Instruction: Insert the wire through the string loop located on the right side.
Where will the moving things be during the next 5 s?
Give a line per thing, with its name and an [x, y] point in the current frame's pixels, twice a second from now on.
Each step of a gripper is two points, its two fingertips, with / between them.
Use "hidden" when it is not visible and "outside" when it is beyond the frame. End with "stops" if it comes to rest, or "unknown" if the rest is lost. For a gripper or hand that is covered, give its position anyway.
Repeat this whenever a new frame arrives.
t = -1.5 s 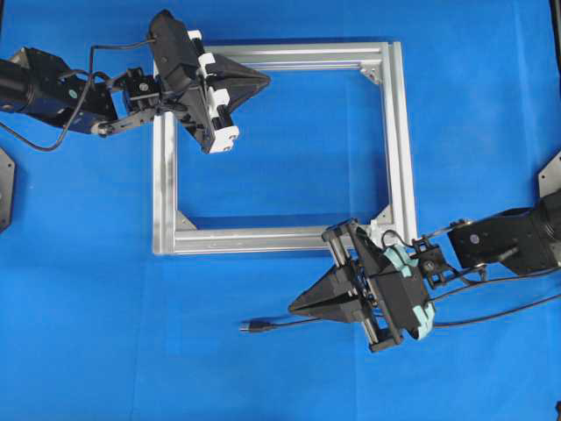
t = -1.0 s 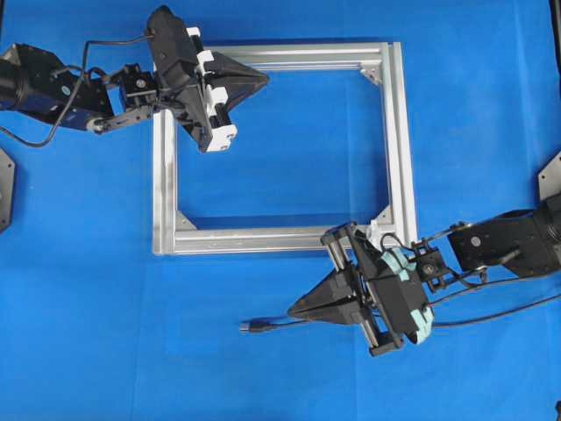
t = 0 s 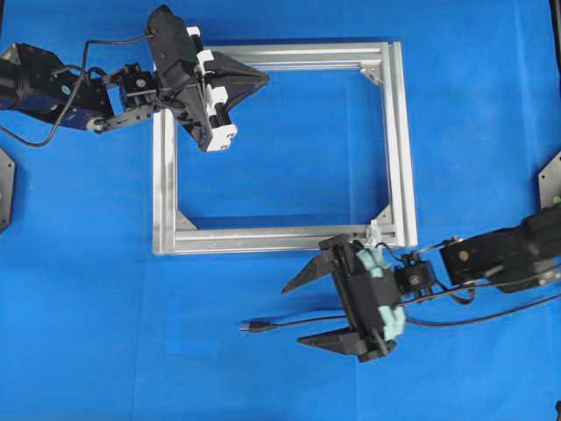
black wire with USB plug: [401, 322] [400, 317] [400, 312] [401, 313] [397, 315] [398, 315] [398, 315] [398, 315] [398, 315] [406, 311] [442, 287]
robot's right gripper: [289, 348]/[274, 291] [283, 348]/[271, 295] [276, 324]/[275, 319] [277, 324]/[276, 323] [277, 329]/[276, 327] [278, 328]/[277, 327] [278, 328]/[278, 326] [278, 328]/[278, 327] [278, 328]/[278, 326] [283, 326]/[283, 325] [367, 297]/[366, 296]

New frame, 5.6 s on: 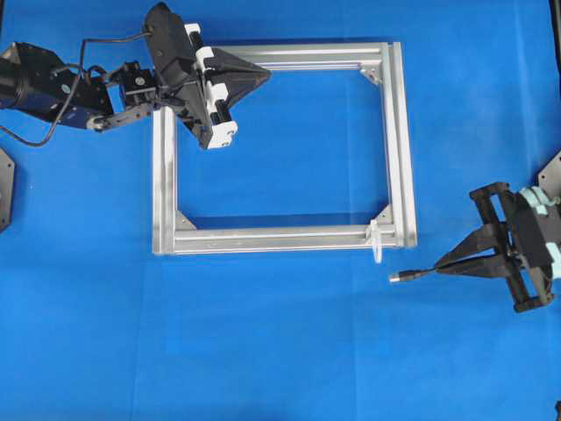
black wire with USB plug: [475, 261] [473, 246] [472, 229] [472, 229] [472, 229] [472, 229] [470, 229] [464, 230] [454, 236] stops
robot's left gripper: [262, 75]/[263, 79] [262, 75]/[263, 79] [262, 75]/[263, 79] [262, 75]/[263, 79] [262, 75]/[263, 79] [262, 74]/[263, 78] [262, 75]/[263, 79] [262, 74]/[264, 78] [263, 73]/[264, 77] [271, 102]/[272, 105] [273, 225]/[273, 229]
robot's right gripper: [430, 273]/[430, 271] [427, 256]/[426, 254] [423, 239]/[423, 237] [423, 238]/[422, 237] [422, 238]/[422, 237] [422, 238]/[422, 237] [422, 238]/[422, 237] [403, 239]/[403, 238] [376, 244]/[376, 242] stops

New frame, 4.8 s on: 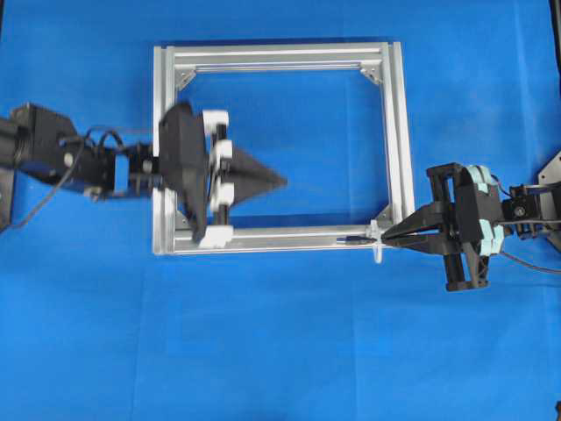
black wire with USB plug: [451, 238] [451, 238] [451, 238] [451, 238] [451, 238] [451, 238] [451, 238] [451, 238] [451, 241] [445, 241] [406, 244]
robot's left gripper: [277, 181]/[277, 185] [276, 246]/[276, 250] [348, 234]/[348, 239] [370, 235]/[370, 241] [363, 218]/[359, 279] [354, 216]/[352, 273] [354, 216]/[352, 272] [357, 238]/[356, 248] [356, 238]/[356, 248] [346, 238]/[346, 248] [264, 239]/[262, 250]
robot's right gripper: [376, 243]/[376, 242] [376, 243]/[376, 241] [376, 243]/[376, 242] [376, 243]/[376, 242] [376, 243]/[376, 241] [376, 243]/[375, 241] [376, 243]/[376, 241] [376, 243]/[376, 242] [378, 261]/[374, 224] [379, 273]/[372, 212] [379, 274]/[372, 213]

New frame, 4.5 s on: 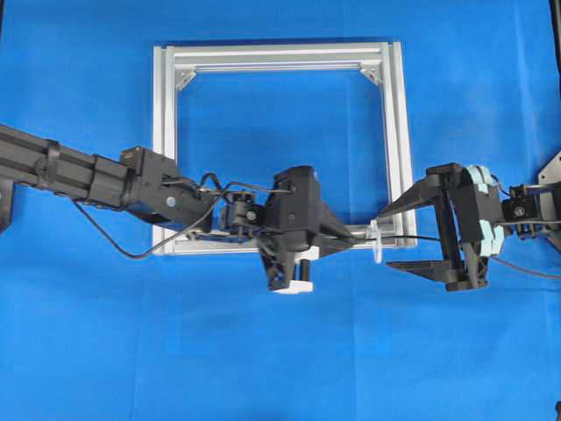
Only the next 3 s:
black wire with USB plug: [445, 241] [405, 244] [365, 247] [342, 247] [342, 243] stops
robot's left gripper: [345, 238]/[345, 248] [262, 239]/[261, 249] [164, 220]/[163, 230] [129, 218]/[128, 228] [125, 205]/[119, 244] [130, 198]/[121, 253] [133, 185]/[122, 245]
robot's right gripper: [379, 273]/[372, 212] [379, 274]/[372, 213] [381, 274]/[373, 213] [383, 275]/[376, 213] [385, 275]/[377, 213] [385, 276]/[376, 213] [395, 265]/[385, 198]

